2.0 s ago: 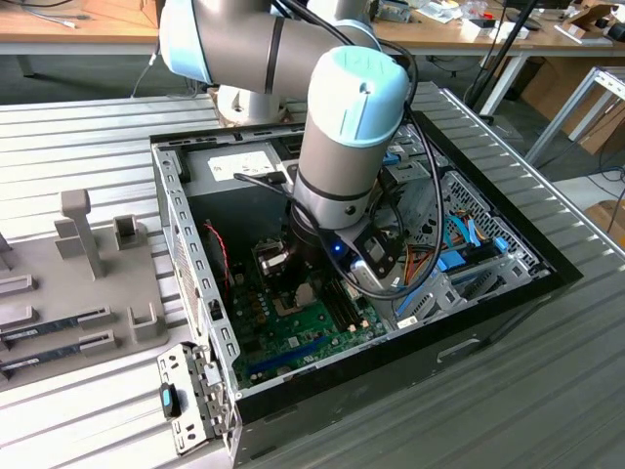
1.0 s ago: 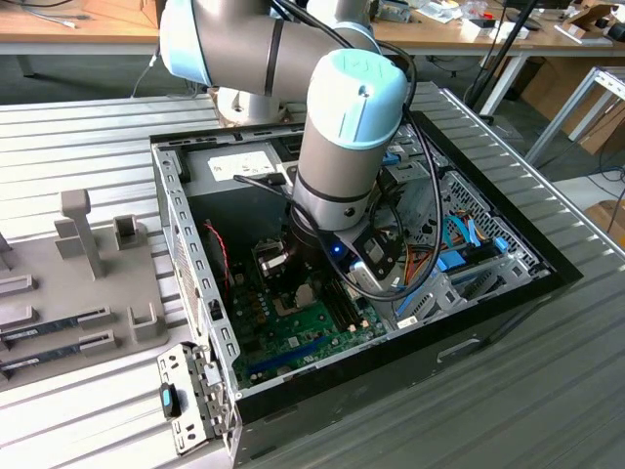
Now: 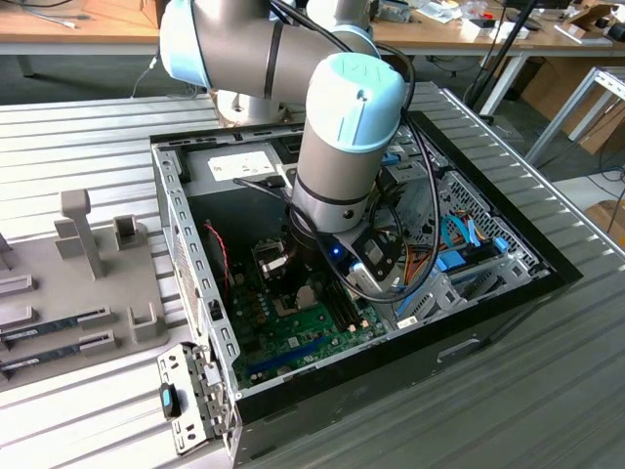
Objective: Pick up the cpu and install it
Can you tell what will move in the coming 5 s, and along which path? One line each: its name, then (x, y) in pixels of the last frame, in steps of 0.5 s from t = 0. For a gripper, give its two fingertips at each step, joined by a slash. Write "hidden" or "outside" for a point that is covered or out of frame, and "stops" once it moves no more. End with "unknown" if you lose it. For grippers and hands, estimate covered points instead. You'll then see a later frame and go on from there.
silver square CPU: (306, 296) (307, 294) (309, 289) (309, 289) (306, 288) (298, 288) (291, 288) (289, 291) (288, 294) stops
gripper: (315, 296)/(291, 303) (316, 294)/(291, 301) (318, 290)/(293, 297) (318, 288)/(293, 295) (318, 288)/(293, 295) (305, 286)/(279, 294) (302, 288)/(277, 297) (299, 291)/(274, 300) (298, 294)/(273, 302) stops

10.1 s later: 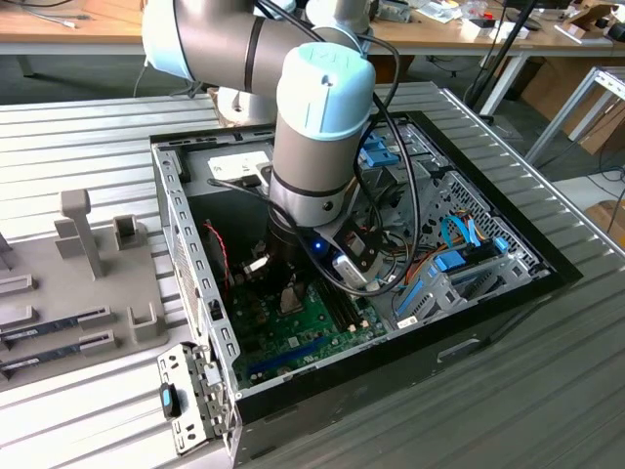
gripper: (299, 296)/(276, 305) (299, 297)/(276, 306) (298, 297)/(277, 305) (298, 296)/(277, 305) (299, 294)/(277, 303) (299, 295)/(277, 303) (299, 296)/(277, 304) (299, 295)/(277, 304) (300, 293)/(278, 301) (296, 294)/(285, 298) (298, 293)/(298, 294)

